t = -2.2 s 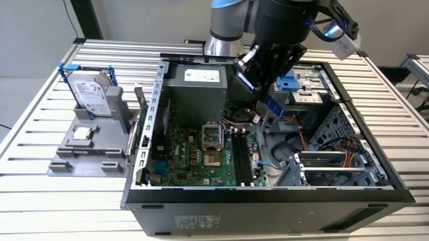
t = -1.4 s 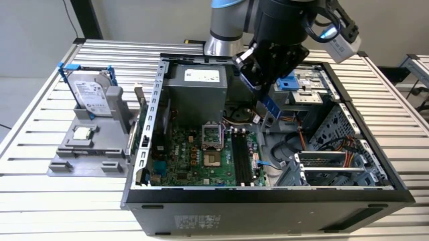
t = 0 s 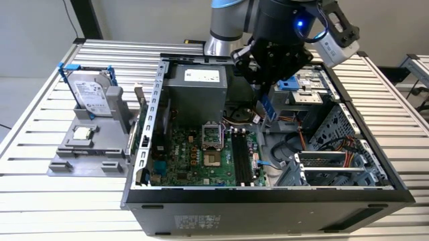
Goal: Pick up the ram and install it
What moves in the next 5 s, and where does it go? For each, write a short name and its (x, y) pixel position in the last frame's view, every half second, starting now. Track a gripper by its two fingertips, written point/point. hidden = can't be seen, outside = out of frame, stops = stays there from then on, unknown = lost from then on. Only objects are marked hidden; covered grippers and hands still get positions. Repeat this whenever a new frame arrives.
RAM stick: (262, 96) (262, 96) (262, 97) (263, 97) (263, 99) (266, 103) (268, 106) (270, 109) stops
gripper: (260, 96)/(260, 96) (260, 96)/(260, 96) (260, 96)/(260, 96) (261, 96)/(261, 96) (262, 97)/(262, 97) (264, 100)/(264, 100) (266, 103)/(266, 103) (269, 106)/(269, 106) stops

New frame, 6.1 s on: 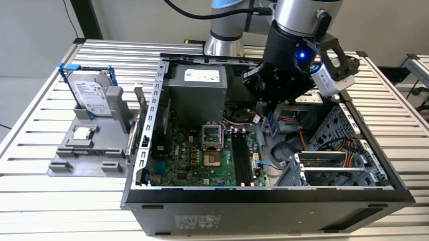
RAM stick: (269, 117) (268, 120) (266, 124) (262, 127) (259, 130) (258, 133) (256, 137) (255, 139) (254, 143) (254, 146) (253, 149)
gripper: (267, 112)/(267, 112) (266, 115)/(266, 115) (265, 118)/(265, 118) (261, 121)/(261, 121) (257, 124)/(257, 124) (256, 126)/(256, 126) (255, 129)/(255, 129) (254, 132)/(254, 132) (254, 135)/(254, 135) (254, 142)/(254, 142) (253, 145)/(253, 145)

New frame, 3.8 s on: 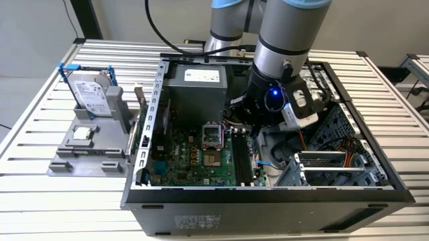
RAM stick: (255, 141) (254, 145) (253, 148) (253, 151) (252, 154) (252, 156) (252, 157) stops
gripper: (254, 133)/(254, 133) (254, 139)/(254, 139) (253, 144)/(253, 144) (253, 147)/(253, 147) (252, 149)/(252, 149) (251, 150)/(251, 150) (251, 153)/(251, 153) stops

